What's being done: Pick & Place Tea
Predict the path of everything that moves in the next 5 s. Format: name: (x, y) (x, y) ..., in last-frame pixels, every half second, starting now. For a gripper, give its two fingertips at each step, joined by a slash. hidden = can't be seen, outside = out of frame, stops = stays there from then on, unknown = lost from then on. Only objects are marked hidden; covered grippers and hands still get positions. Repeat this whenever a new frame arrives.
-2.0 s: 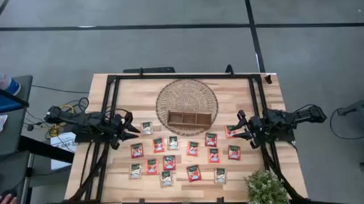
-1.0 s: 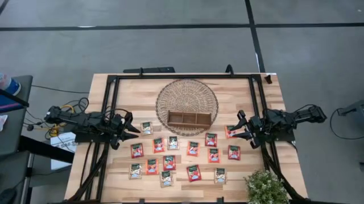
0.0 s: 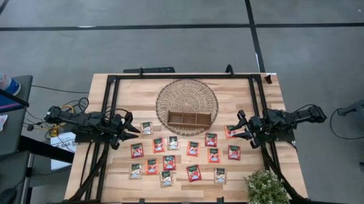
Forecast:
robot's left gripper: (141, 134)/(139, 137) (141, 134)/(139, 137) (141, 132)/(140, 135) (134, 123)/(133, 127) (135, 127)/(134, 130) (135, 125)/(134, 129) (141, 129)/(140, 133) stops
robot's right gripper: (232, 136)/(230, 131) (233, 135)/(230, 131) (237, 122)/(236, 118) (236, 116)/(236, 111) (233, 119)/(233, 115) (231, 125)/(232, 121) (228, 125)/(228, 121) (230, 125)/(231, 121) (232, 126)/(235, 115) (235, 130)/(235, 120) (233, 130)/(233, 119)

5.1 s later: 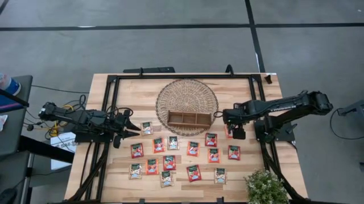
robot's right gripper: (233, 130)/(233, 119) (232, 132)/(232, 122) (231, 133)/(231, 123) (230, 123)/(231, 114) (225, 122)/(228, 115) (227, 133)/(229, 125) (225, 129)/(230, 123) (225, 126)/(234, 124) (227, 132)/(235, 128) (227, 127)/(235, 122) (227, 128)/(235, 123)

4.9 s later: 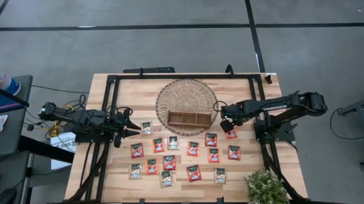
orange tea packet: (231, 133) (231, 133) (231, 133) (233, 132) (234, 131) (231, 128) (222, 121) (210, 113) (200, 108) (201, 109) (202, 110)
robot's right gripper: (228, 127)/(237, 122) (227, 130)/(235, 125) (229, 129)/(234, 126) (230, 128)/(233, 127) (231, 127)/(232, 127) (229, 124)/(229, 124) (217, 111)/(217, 111) (203, 107)/(203, 107) (202, 103)/(202, 103) (203, 108)/(203, 108) (203, 109)/(203, 109)

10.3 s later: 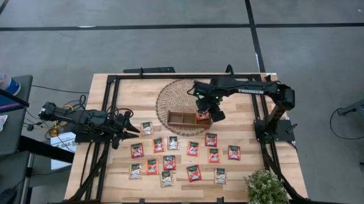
robot's right gripper: (208, 112)/(207, 108) (206, 111)/(203, 105) (203, 112)/(201, 107) (205, 112)/(204, 109) (204, 114)/(203, 111) (205, 114)/(205, 111) (215, 137)/(214, 134) (222, 153)/(222, 149) (215, 155)/(216, 146) stops

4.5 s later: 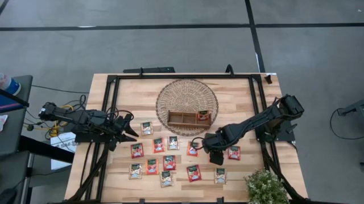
orange tea packet: (214, 155) (214, 155) (214, 155) (216, 154) (218, 154) hidden hidden hidden (207, 114) (205, 115) (203, 115)
robot's right gripper: (215, 154)/(217, 146) (216, 153)/(218, 146) (218, 154)/(220, 146) (221, 152)/(222, 149) (224, 151)/(224, 150) (225, 151)/(225, 151) (225, 146)/(225, 146) (222, 133)/(222, 133) (215, 114)/(215, 114) (209, 112)/(209, 112) (207, 113)/(207, 113)

